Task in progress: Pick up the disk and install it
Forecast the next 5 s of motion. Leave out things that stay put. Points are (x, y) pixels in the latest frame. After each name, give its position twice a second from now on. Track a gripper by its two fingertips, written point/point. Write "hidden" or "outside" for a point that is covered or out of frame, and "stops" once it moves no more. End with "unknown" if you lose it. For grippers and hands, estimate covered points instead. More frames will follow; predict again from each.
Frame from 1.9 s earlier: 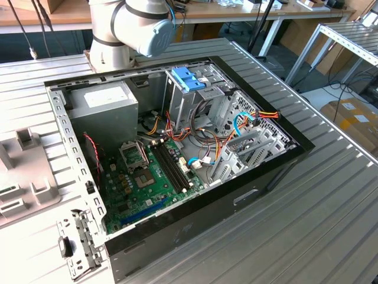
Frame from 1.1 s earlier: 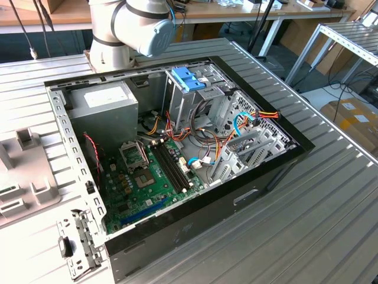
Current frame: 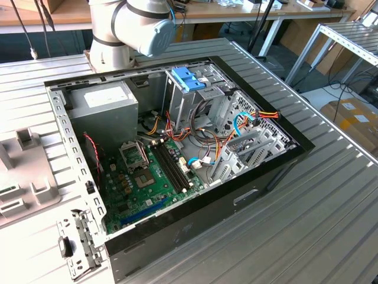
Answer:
hard disk in blue caddy: hidden hidden hidden hidden (1, 47) (1, 45) (2, 42) (2, 38) (2, 34) (3, 33) (4, 31)

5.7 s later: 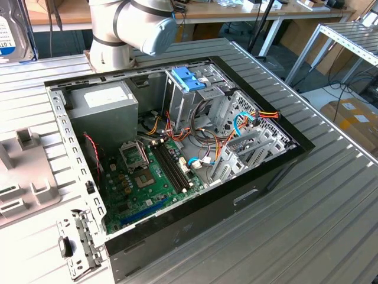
hard disk in blue caddy: (6, 29) (7, 28) (8, 27) (10, 27) (12, 26) (15, 25) (17, 25) (21, 24) (24, 24) (29, 23) (34, 22)
gripper: outside outside outside outside outside outside outside outside outside outside/(5, 2) outside/(12, 2)

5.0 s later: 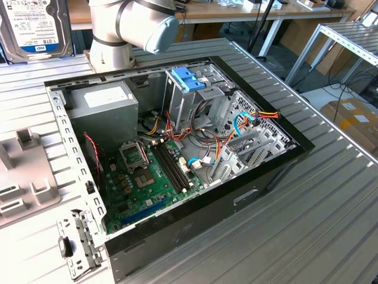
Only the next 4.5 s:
hard disk in blue caddy: (34, 22) (38, 22) (42, 22) (45, 22) (49, 21) (53, 21) (56, 21) (60, 20) (64, 20) (67, 20)
gripper: outside/(12, 2) outside/(17, 1) outside/(22, 1) outside/(26, 1) outside/(31, 1) outside/(37, 1) outside/(41, 1) outside/(46, 0) outside/(51, 0) outside

